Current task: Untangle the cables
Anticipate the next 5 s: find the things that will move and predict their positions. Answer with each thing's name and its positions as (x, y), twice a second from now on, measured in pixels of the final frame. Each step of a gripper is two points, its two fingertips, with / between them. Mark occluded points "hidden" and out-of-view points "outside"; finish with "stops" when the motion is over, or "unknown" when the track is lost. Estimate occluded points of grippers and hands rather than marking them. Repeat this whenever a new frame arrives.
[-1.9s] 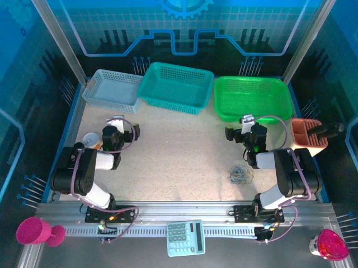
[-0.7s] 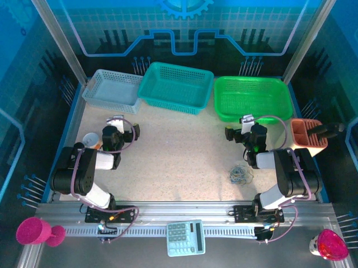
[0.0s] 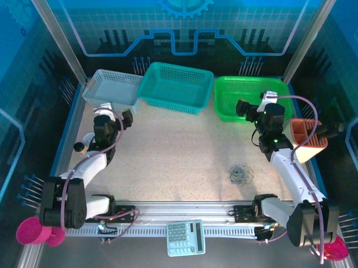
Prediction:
tangled cable bundle: (239, 175) (239, 175) (239, 175) (223, 164) (206, 153) (189, 142) (183, 145) (177, 147) (174, 148) stops
thin yellow cable: (243, 175) (243, 175) (243, 175) (223, 163) (203, 151) (183, 139) (179, 140) (174, 141) (171, 142) stops
thin yellow cable: (241, 175) (241, 175) (241, 175) (223, 164) (205, 153) (186, 141) (180, 143) (175, 144) (171, 145) stops
thin white cable: (240, 175) (240, 175) (240, 175) (223, 165) (205, 154) (188, 143) (182, 145) (176, 147) (172, 148) stops
robot's left gripper: (106, 114)/(126, 110) (127, 113)/(145, 110) (142, 121)/(160, 120) (144, 122)/(162, 120) (147, 122)/(164, 120) (143, 119)/(160, 116) (142, 121)/(160, 118) (142, 122)/(160, 119) (142, 125)/(160, 121) (140, 133)/(157, 127) (134, 134)/(149, 124)
robot's right gripper: (242, 101)/(263, 104) (214, 130)/(232, 132) (234, 150)/(254, 159) (231, 160)/(250, 171) (201, 150)/(218, 159) (174, 127)/(189, 134) (191, 131)/(207, 137) (174, 141)/(180, 142) (182, 140)/(195, 141) (172, 130)/(182, 129) (173, 137)/(182, 135)

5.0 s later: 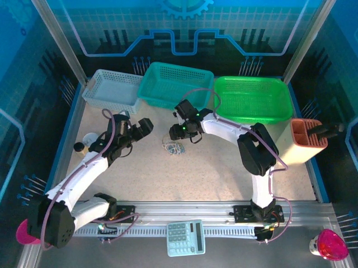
tangled cable bundle: (174, 148) (174, 148) (175, 147) (175, 145) (176, 139) (175, 136) (175, 137) (176, 136) (176, 137) stops
thin yellow cable: (171, 142) (171, 142) (173, 140) (175, 136) (176, 130) stops
thin yellow cable: (171, 145) (171, 145) (172, 143) (172, 142) (173, 138) (173, 137) (173, 137) (174, 137) (173, 138) (171, 139) (172, 141)
thin white cable: (172, 148) (172, 148) (173, 147) (173, 145) (174, 139) (174, 137) (174, 137) (175, 137) (175, 138) stops
robot's left gripper: (134, 133)/(149, 124) (134, 134)/(149, 124) (134, 135)/(149, 126) (141, 135)/(154, 124) (152, 130)/(162, 121) (160, 136)/(171, 133) (167, 137)/(177, 136) (172, 137)/(178, 137) (176, 136)/(177, 136) (175, 130)/(175, 130) (178, 116)/(178, 116)
robot's right gripper: (173, 137)/(182, 135) (173, 136)/(178, 135) (176, 129)/(176, 129) (178, 125)/(178, 125) (179, 120)/(179, 120) (177, 120)/(178, 120) (177, 120)/(177, 120) (177, 120)/(177, 120) (178, 122)/(178, 122) (179, 124)/(183, 125) (188, 133)/(196, 135)

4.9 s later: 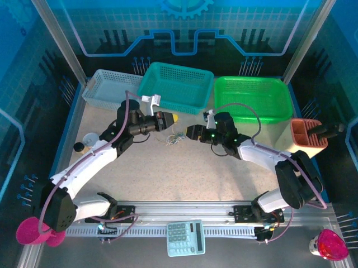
tangled cable bundle: (175, 138) (179, 146) (179, 140) (182, 150) stops
thin yellow cable: (175, 130) (180, 129) (182, 123) (185, 97) (164, 93) (144, 89) (127, 86) (122, 89) (125, 97) stops
thin yellow cable: (171, 140) (175, 147) (175, 141) (180, 150) stops
thin white cable: (174, 139) (178, 146) (177, 141) (182, 150) stops
robot's left gripper: (177, 117)/(177, 117) (180, 112)/(180, 112) (183, 107)/(183, 106) (184, 78)/(184, 78) (180, 72)/(180, 72) (156, 61)/(156, 61) (131, 57)/(131, 57) (119, 63)/(119, 63) (112, 67)/(123, 57) (124, 78)/(136, 67) (143, 134)/(156, 125)
robot's right gripper: (186, 131)/(194, 133) (182, 137)/(192, 136) (177, 135)/(187, 134) (180, 135)/(189, 135) (182, 133)/(193, 133) (190, 132)/(206, 132) (201, 133)/(219, 135) (197, 141)/(214, 139) (195, 144)/(209, 143) (187, 142)/(199, 141) (181, 146)/(193, 144)

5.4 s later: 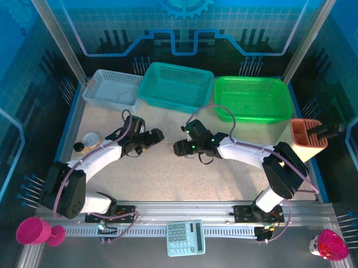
tangled cable bundle: (182, 149) (182, 149) (182, 149) (182, 149) (182, 149) (182, 149) (182, 149) (183, 149) (185, 146) (188, 142) (191, 138)
thin yellow cable: (180, 149) (180, 149) (180, 149) (180, 149) (180, 149) (180, 149) (180, 149) (182, 148) (185, 143) (190, 136) (195, 127)
thin white cable: hidden hidden hidden hidden (182, 149) (182, 149) (182, 149) (182, 148) (184, 145) (187, 139) (190, 134)
robot's left gripper: (148, 145)/(161, 138) (153, 138)/(165, 131) (155, 143)/(166, 138) (156, 143)/(166, 138) (158, 134)/(170, 130) (170, 145)/(179, 146) (173, 151)/(179, 151) (176, 150)/(177, 150) (182, 137)/(182, 137) (188, 129)/(188, 129) (192, 123)/(192, 123)
robot's right gripper: (177, 149)/(189, 145) (176, 150)/(188, 147) (177, 149)/(187, 147) (177, 148)/(189, 145) (196, 149)/(204, 148) (193, 150)/(200, 149) (194, 151)/(201, 151) (194, 151)/(202, 150) (190, 149)/(200, 148) (185, 144)/(195, 142) (184, 141)/(189, 140)

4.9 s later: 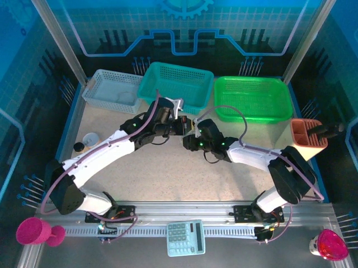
tangled cable bundle: (191, 137) (192, 141) (186, 146) (184, 150) (189, 143) (188, 136) (192, 140) (195, 146) stops
thin yellow cable: (194, 130) (197, 119) (193, 115) (193, 115) (195, 110) (199, 94) (193, 67) (184, 46) (184, 56) (186, 74) (187, 81)
thin white cable: (190, 134) (190, 132) (185, 133) (183, 136) (187, 128) (188, 116) (186, 104) (183, 94) (182, 92) (180, 92) (180, 97)
robot's left gripper: (191, 125)/(192, 125) (190, 112)/(190, 112) (184, 107)/(184, 107) (184, 109)/(185, 109) (187, 106)/(187, 106) (188, 84)/(188, 84) (180, 66)/(180, 66) (163, 33)/(163, 33) (171, 45)/(171, 45) (172, 65)/(172, 65) (174, 74)/(174, 74)
robot's right gripper: (184, 141)/(189, 140) (187, 147)/(192, 146) (186, 150)/(196, 149) (188, 144)/(199, 142) (181, 141)/(190, 139) (185, 140)/(189, 139) (187, 141)/(188, 141) (190, 149)/(193, 149) (188, 150)/(197, 150) (192, 143)/(204, 141) (198, 119)/(212, 115)

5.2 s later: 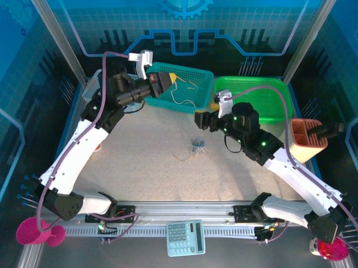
thin yellow cable: (188, 83) (190, 85) (190, 84) (182, 110) (174, 135) (168, 155) stops
thin white cable: (180, 99) (181, 99) (182, 99) (181, 109) (180, 119) (180, 127) stops
robot's left gripper: (174, 76)/(174, 76) (175, 77)/(175, 77) (176, 77)/(176, 77) (177, 79)/(177, 79) (176, 76)/(176, 76) (172, 98)/(177, 97) (164, 125)/(175, 126) (174, 120)/(186, 123) (175, 122)/(187, 126) (180, 120)/(186, 122) (183, 122)/(183, 122)
robot's right gripper: (196, 111)/(211, 106) (195, 98)/(209, 93) (193, 90)/(203, 88) (217, 81)/(217, 81) (227, 84)/(228, 84) (204, 122)/(208, 122) (202, 133)/(214, 132) (206, 133)/(219, 133) (212, 132)/(225, 132) stops

